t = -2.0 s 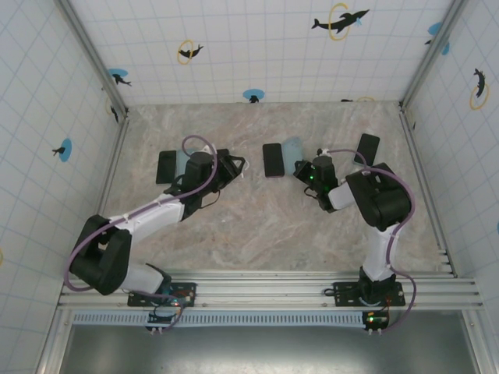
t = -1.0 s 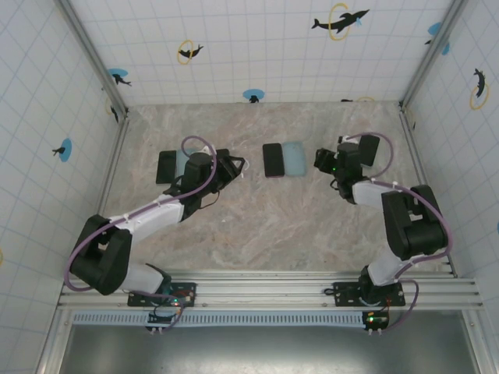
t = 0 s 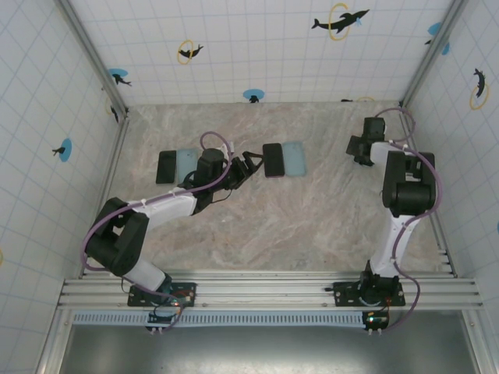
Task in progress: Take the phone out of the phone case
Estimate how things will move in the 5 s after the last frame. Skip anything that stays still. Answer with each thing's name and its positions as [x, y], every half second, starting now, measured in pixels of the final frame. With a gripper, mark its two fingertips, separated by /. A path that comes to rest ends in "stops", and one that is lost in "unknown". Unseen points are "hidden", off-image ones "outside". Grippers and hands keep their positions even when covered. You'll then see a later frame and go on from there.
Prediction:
black phone: [367, 149] [366, 149] [364, 150] [348, 150] [321, 147] [306, 150] [303, 153] [296, 150] [293, 138] [296, 132] [297, 131]
light blue phone case: [366, 150] [365, 150] [364, 151] [348, 151] [321, 148] [306, 150] [303, 154] [296, 150] [293, 138] [296, 132] [297, 131]
robot's left gripper: [251, 171]/[264, 158] [250, 172]/[264, 159] [248, 172]/[262, 159] [256, 158]/[269, 146] [279, 147]/[293, 140] [291, 146]/[299, 142] [296, 144]/[297, 143] [288, 138]/[289, 137] [280, 122]/[281, 121] [282, 117]/[282, 116] [284, 116]/[284, 115]
robot's right gripper: [355, 146]/[379, 153] [356, 149]/[375, 155] [357, 151]/[374, 157] [342, 155]/[360, 160] [308, 157]/[325, 155] [297, 163]/[314, 158] [294, 167]/[310, 161] [302, 165]/[322, 160] [307, 162]/[312, 165] [301, 155]/[301, 157] [301, 153]/[300, 154]

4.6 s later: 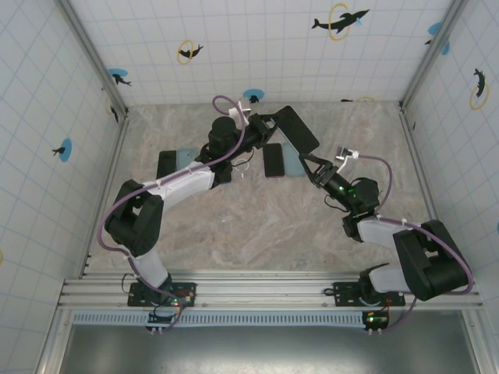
black phone: [296, 131] [297, 131] [298, 131] [299, 131] [284, 137] [279, 147] [278, 148] [277, 149] stops
light blue phone case: [296, 131] [297, 131] [298, 131] [299, 132] [284, 137] [279, 147] [278, 148] [277, 149] stops
robot's left gripper: [282, 117]/[283, 116] [284, 117]/[284, 115] [282, 117]/[282, 116] [283, 120]/[283, 119] [273, 121]/[274, 120] [273, 129]/[274, 129] stops
robot's right gripper: [301, 154]/[301, 156] [300, 153]/[300, 154] [299, 155]/[299, 155] [302, 156]/[305, 154] [308, 162]/[314, 159] [296, 169]/[300, 163] [289, 174]/[291, 169] [288, 175]/[289, 172] [289, 174]/[290, 171] [289, 177]/[290, 172] [286, 182]/[286, 177]

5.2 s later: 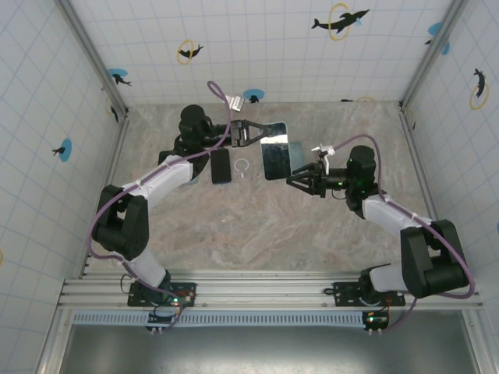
black phone: [274, 151] [276, 149] [278, 147] [280, 141] [278, 143] [282, 141] [285, 138] stops
light blue phone case: [274, 151] [276, 149] [278, 147] [280, 141] [278, 144] [282, 142] [286, 139] stops
robot's left gripper: [271, 131]/[271, 131] [271, 129]/[271, 129] [274, 128]/[274, 128] [271, 123]/[271, 122] [268, 127]/[268, 126] [264, 128]/[264, 121] [265, 147]/[266, 138] [282, 160]/[281, 151] [283, 161]/[282, 152] [284, 160]/[283, 153] [281, 155]/[280, 149]
robot's right gripper: [286, 180]/[287, 176] [287, 176]/[288, 172] [286, 169]/[286, 166] [287, 155]/[286, 155] [287, 155]/[286, 156] [289, 155]/[288, 155] [293, 150]/[292, 151] [289, 148]/[289, 148] [287, 149]/[287, 150] stops

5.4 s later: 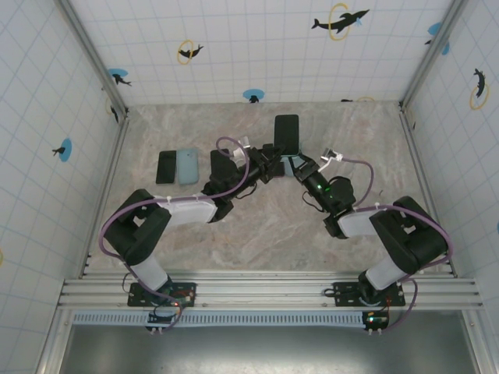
black phone: [286, 136] [292, 138] [297, 144] [313, 150] [319, 151] [324, 152] [326, 154] [326, 156] stops
light blue phone case: [287, 136] [292, 138] [332, 137] [359, 136] [360, 138] [361, 141] [360, 142] [359, 143] [359, 143] [358, 143] [353, 153]
robot's left gripper: [284, 149]/[284, 147] [289, 152]/[289, 150] [295, 157]/[295, 156] [311, 162]/[312, 160] [319, 164]/[320, 162] [326, 163]/[327, 161] [327, 163]/[328, 161] [325, 171]/[329, 164] [322, 172]/[328, 163] [320, 175]/[327, 166] [319, 170]/[327, 160]
robot's right gripper: [288, 149]/[289, 150] [295, 152]/[296, 152] [330, 148]/[330, 149] [356, 146]/[357, 147] [355, 150]/[356, 150] [358, 151]/[359, 152] [358, 153]/[360, 154] [358, 153]/[359, 154] [357, 153]/[358, 154] [357, 153]/[358, 154] [353, 161]/[354, 162]

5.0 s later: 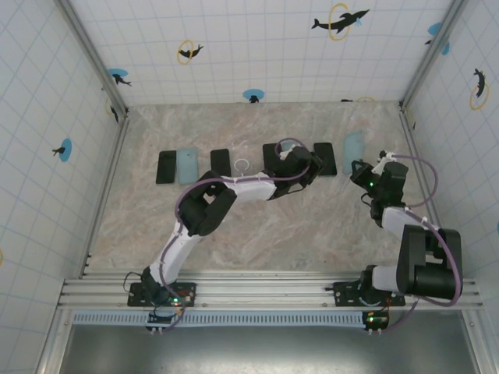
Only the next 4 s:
robot's left gripper: [319, 170]/[327, 160] [304, 156]/[313, 147] [294, 153]/[304, 144] [291, 154]/[300, 144] [286, 154]/[296, 145] [258, 147]/[281, 144] [176, 175]/[202, 171] [148, 199]/[173, 191] [150, 201]/[175, 196]
robot's right gripper: [353, 161]/[354, 162] [349, 162]/[351, 163] [347, 160]/[348, 161] [346, 163]/[353, 167] [351, 157]/[362, 161] [322, 151]/[338, 150] [331, 182]/[356, 183] [342, 193]/[367, 196] [344, 192]/[371, 195]

